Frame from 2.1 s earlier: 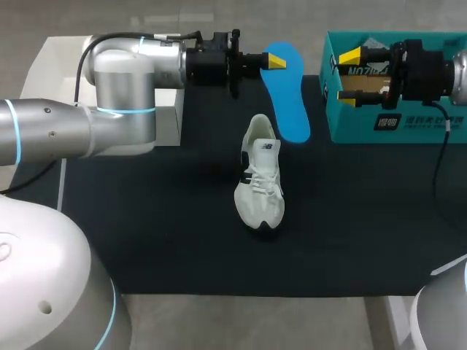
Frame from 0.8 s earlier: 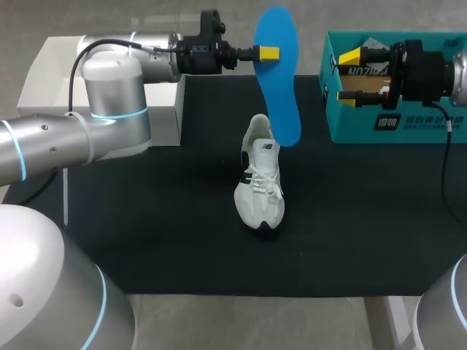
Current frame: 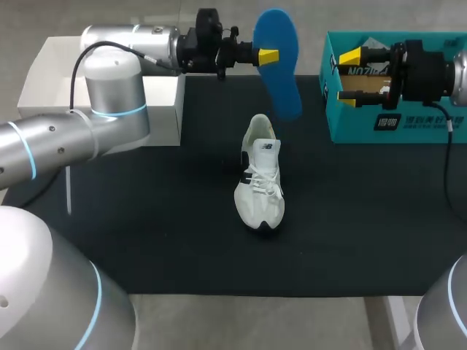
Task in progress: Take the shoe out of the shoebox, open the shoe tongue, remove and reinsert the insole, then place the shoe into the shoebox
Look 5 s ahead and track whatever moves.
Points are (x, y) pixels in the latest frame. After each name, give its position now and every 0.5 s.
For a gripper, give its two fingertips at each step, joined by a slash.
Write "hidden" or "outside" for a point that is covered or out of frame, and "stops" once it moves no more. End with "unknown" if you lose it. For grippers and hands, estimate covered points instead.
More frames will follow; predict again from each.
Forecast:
blue and black insole: (278, 61) (274, 51) (273, 51) (275, 59) (279, 61) (287, 57) (296, 53) (302, 52) (305, 49) (310, 39) (300, 28)
left gripper: (279, 55)/(277, 56) (275, 52)/(274, 49) (275, 54)/(274, 47) (276, 62)/(277, 58) (279, 67)/(281, 64) (288, 65)/(290, 62) (298, 62)/(300, 58) (304, 61)/(306, 57) (303, 71)/(305, 51) (265, 71)/(273, 34) (211, 78)/(221, 38)
right gripper: (339, 60)/(338, 99) (339, 60)/(338, 99) (339, 60)/(338, 99) (339, 60)/(338, 99) (335, 48)/(335, 86) (324, 49)/(325, 79) (311, 55)/(313, 76) (308, 60)/(308, 67) (310, 61)/(310, 64) (315, 52)/(316, 55) (305, 41)/(306, 44)

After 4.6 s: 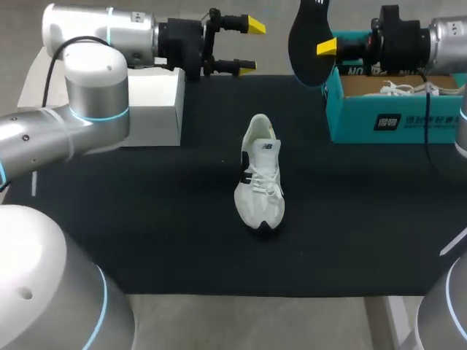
blue and black insole: (312, 37) (297, 26) (283, 15) (276, 13) (276, 15) (274, 15) (267, 18) (264, 26) (261, 40) (258, 59) (258, 76)
left gripper: (256, 70)/(266, 30) (199, 80)/(210, 40) (143, 89)/(155, 50) (123, 92)/(136, 54) stops
right gripper: (317, 50)/(317, 53) (302, 38)/(303, 42) (288, 26)/(288, 30) (280, 24)/(281, 28) (280, 25)/(280, 28) (278, 26)/(279, 30) (270, 34)/(270, 37) (266, 45)/(267, 49) (262, 63)/(263, 66) (259, 86)/(260, 89) (261, 103)/(262, 106)

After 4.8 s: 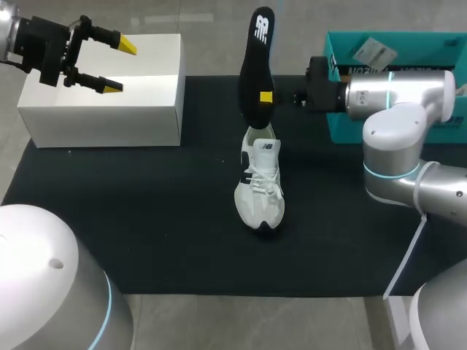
blue and black insole: (258, 70) (259, 85) (260, 100) (262, 112) (264, 118) (260, 119) (260, 129) (260, 133) (259, 147) (258, 160) (258, 165)
right gripper: (260, 97)/(261, 100) (261, 112)/(262, 115) (262, 128)/(263, 131) (262, 135)/(263, 138) (261, 130)/(262, 134) (262, 124)/(263, 129) (258, 128)/(260, 133) (260, 116)/(261, 122) (259, 128)/(260, 132) (255, 140)/(255, 143) (256, 137)/(257, 140)

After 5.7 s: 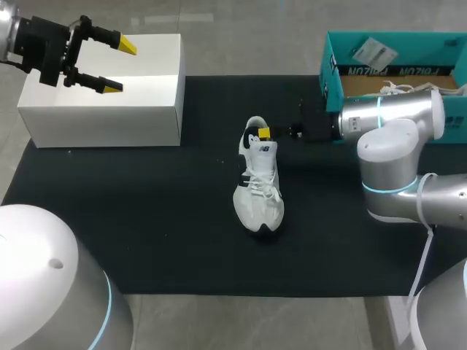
right gripper: (258, 133)/(259, 136) (256, 138)/(257, 141) (252, 135)/(252, 138) (251, 127)/(252, 131) (258, 121)/(259, 124) (262, 117)/(264, 120) (253, 124)/(256, 126) (252, 132)/(255, 132) (251, 140)/(254, 140) (252, 151)/(255, 151) (255, 153)/(257, 153)

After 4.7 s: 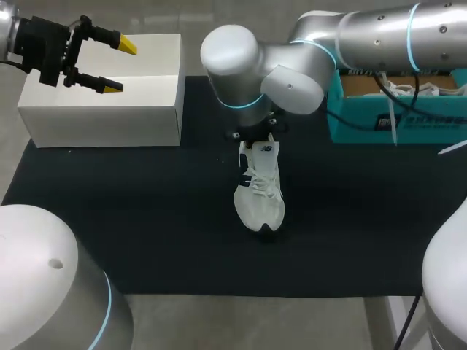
right gripper: (254, 154)/(257, 154) (255, 153)/(258, 153) (263, 144)/(266, 144) (258, 148)/(261, 148) (255, 153)/(259, 153) (250, 158)/(268, 157) (243, 160)/(277, 158) (244, 159)/(272, 157) (251, 158)/(267, 156) (263, 157)/(266, 157) (259, 147)/(262, 146)

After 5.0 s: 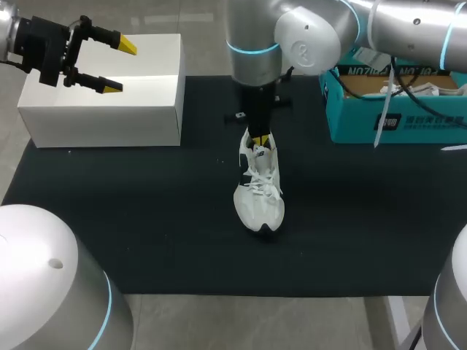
blue and black insole: (259, 179) (259, 179) (259, 179) (259, 179) (259, 179) (259, 179) (259, 179) (257, 172) (258, 156) (271, 127) (284, 98)
white sneaker: (259, 179) (259, 179) (259, 179) (259, 179) (259, 179) (259, 179) (259, 179) (258, 171) (259, 155) (271, 127) (284, 99)
right gripper: (259, 147)/(262, 146) (255, 136)/(258, 135) (251, 125)/(253, 124) (260, 113)/(260, 112) (258, 124)/(259, 119) (259, 136)/(260, 125) (260, 142)/(260, 133) (259, 136)/(260, 130) (260, 119)/(260, 114) (270, 88)/(271, 83) (280, 57)/(281, 51)

